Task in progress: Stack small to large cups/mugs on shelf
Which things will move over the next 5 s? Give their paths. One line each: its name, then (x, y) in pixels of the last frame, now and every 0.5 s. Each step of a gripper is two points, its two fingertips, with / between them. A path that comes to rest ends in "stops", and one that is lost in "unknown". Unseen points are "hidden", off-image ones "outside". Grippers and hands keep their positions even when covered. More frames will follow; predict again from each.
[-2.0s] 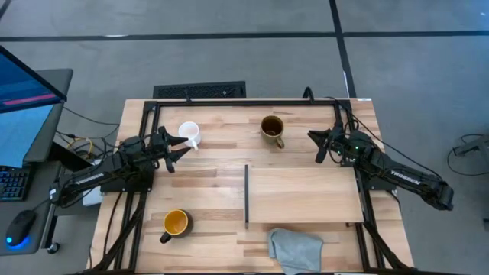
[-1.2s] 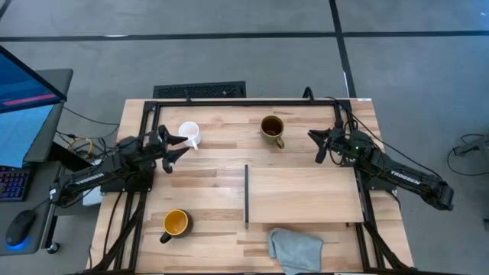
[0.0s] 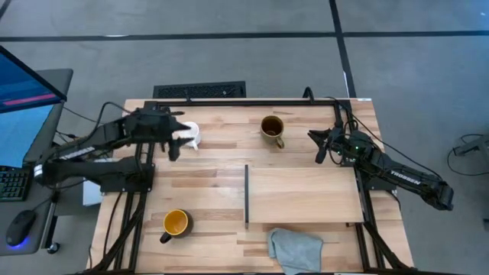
robot's left gripper: (192, 127)/(194, 137) (179, 112)/(184, 120) (177, 108)/(183, 115) (179, 118)/(184, 125) (182, 121)/(187, 128) (183, 125)/(188, 131) (183, 125)/(188, 131) (184, 125)/(188, 131) (186, 128)/(186, 128) stops

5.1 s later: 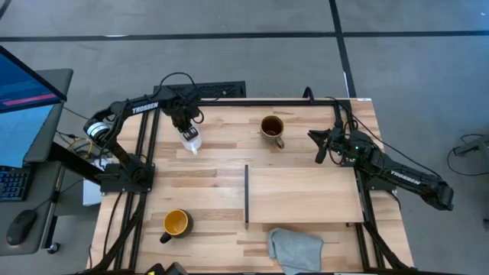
white mug: (191, 139) (200, 141) (219, 142) (236, 147) (251, 157) (263, 173) (266, 182) (266, 186) (266, 189) stops
robot's left gripper: (187, 131)/(187, 131) (197, 130)/(197, 130) (216, 130)/(216, 130) (228, 132)/(228, 132) (245, 142)/(245, 142) (256, 160)/(256, 160) (263, 171)/(263, 171) (258, 174)/(258, 174) (260, 178)/(260, 178) stops

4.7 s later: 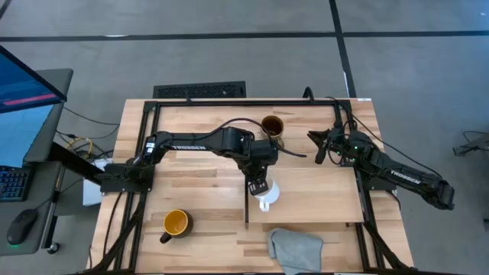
robot's left gripper: (261, 177)/(261, 178) (261, 177)/(261, 178) (260, 176)/(261, 182) (263, 176)/(264, 184) (265, 175)/(265, 183) (268, 174)/(268, 182) (278, 172)/(276, 180) (272, 181)/(270, 190) (271, 175)/(270, 184) (268, 177)/(268, 185) (270, 178)/(266, 186)

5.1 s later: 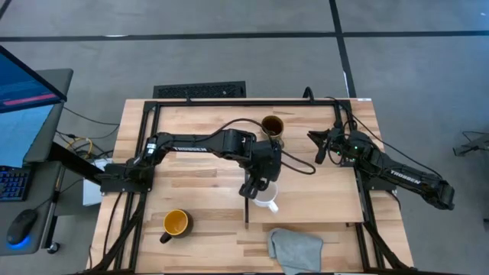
white mug: (265, 193) (261, 194) (261, 192) (262, 186) (264, 180) (267, 181) (268, 182) (268, 183) (270, 188) stops
robot's left gripper: (270, 179)/(266, 186) (268, 183)/(268, 183) (270, 181)/(269, 181) (270, 175)/(270, 175) (273, 170)/(273, 170) (275, 170)/(274, 172) (278, 171)/(277, 173) (278, 171)/(277, 173) (278, 176)/(277, 179) (279, 176)/(276, 182) (281, 179)/(277, 185)

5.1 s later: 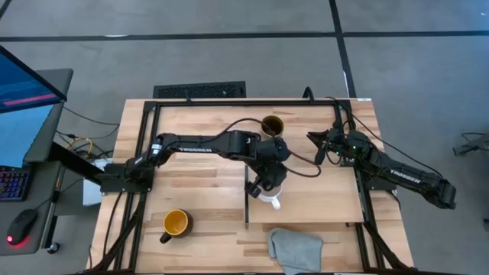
robot's left gripper: (281, 181)/(276, 186) (282, 187)/(276, 192) (282, 184)/(276, 191) (284, 182)/(275, 193) (287, 185)/(277, 196) (287, 180)/(278, 191) (284, 179)/(276, 192) (273, 198)/(266, 212) (260, 184)/(253, 201) (234, 174)/(229, 190) (226, 179)/(223, 193)

